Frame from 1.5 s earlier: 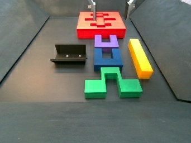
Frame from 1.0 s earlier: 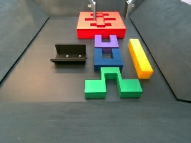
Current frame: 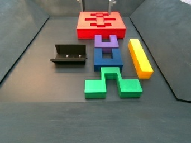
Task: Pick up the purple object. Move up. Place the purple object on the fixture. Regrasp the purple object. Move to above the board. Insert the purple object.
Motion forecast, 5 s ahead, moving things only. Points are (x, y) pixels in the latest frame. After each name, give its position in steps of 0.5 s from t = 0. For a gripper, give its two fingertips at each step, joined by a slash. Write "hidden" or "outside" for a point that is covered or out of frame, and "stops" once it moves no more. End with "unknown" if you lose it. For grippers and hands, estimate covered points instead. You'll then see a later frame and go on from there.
gripper: (83, 10)/(107, 13) (79, 21)/(100, 22) (87, 26)/(105, 26) (90, 26)/(108, 27) (89, 31)/(107, 32) (89, 36)/(106, 38) (87, 37)/(104, 38) (88, 40)/(105, 41) (93, 41)/(101, 41) (93, 40)/(101, 40) (94, 40)/(102, 41)

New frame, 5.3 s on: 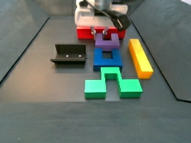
purple U-shaped block: (107, 42) (102, 36) (95, 31) (84, 28) (74, 27) (65, 22) (59, 27) (59, 37) (62, 44) (67, 48) (69, 49)
gripper: (94, 37)/(102, 38) (92, 29)/(100, 30) (82, 25)/(90, 26) (71, 21)/(80, 22) (61, 17)/(70, 19) (48, 5)/(58, 6) (43, 16)/(54, 17) (45, 26)/(55, 27) (47, 32)/(57, 33) (53, 37)/(63, 38) (48, 37)/(70, 39)

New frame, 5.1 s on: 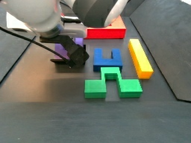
gripper: (48, 37)/(69, 38) (42, 25)/(66, 28) (43, 24)/(66, 25) (42, 21)/(65, 21) (38, 15)/(61, 16) (37, 9)/(60, 11) (39, 7)/(62, 9) (40, 11)/(63, 13) (39, 17)/(61, 19) (39, 24)/(62, 26) (41, 28)/(65, 30)

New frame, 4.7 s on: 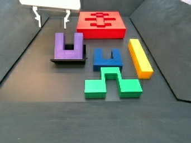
purple U-shaped block: (69, 47) (69, 47) (69, 47) (69, 47) (68, 46) (67, 46) (67, 45) (67, 45) (69, 45) (60, 7) hidden
gripper: (40, 27)/(63, 29) (42, 28)/(65, 29) (45, 31)/(67, 33) (46, 35)/(68, 36) (46, 38)/(68, 39) (52, 38)/(62, 38) (52, 38)/(62, 38) (53, 38)/(63, 38) (54, 37)/(64, 38) outside outside

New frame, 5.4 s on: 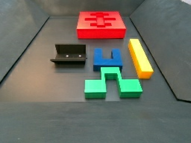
purple U-shaped block: hidden hidden hidden hidden hidden (103, 0) (100, 1) (99, 2) (98, 3) (98, 2) (99, 4)

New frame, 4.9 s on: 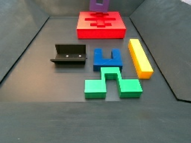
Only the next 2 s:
purple U-shaped block: (99, 4) (99, 6) (100, 7) (101, 8) (100, 11)
gripper: outside outside outside outside (89, 6)/(96, 7)

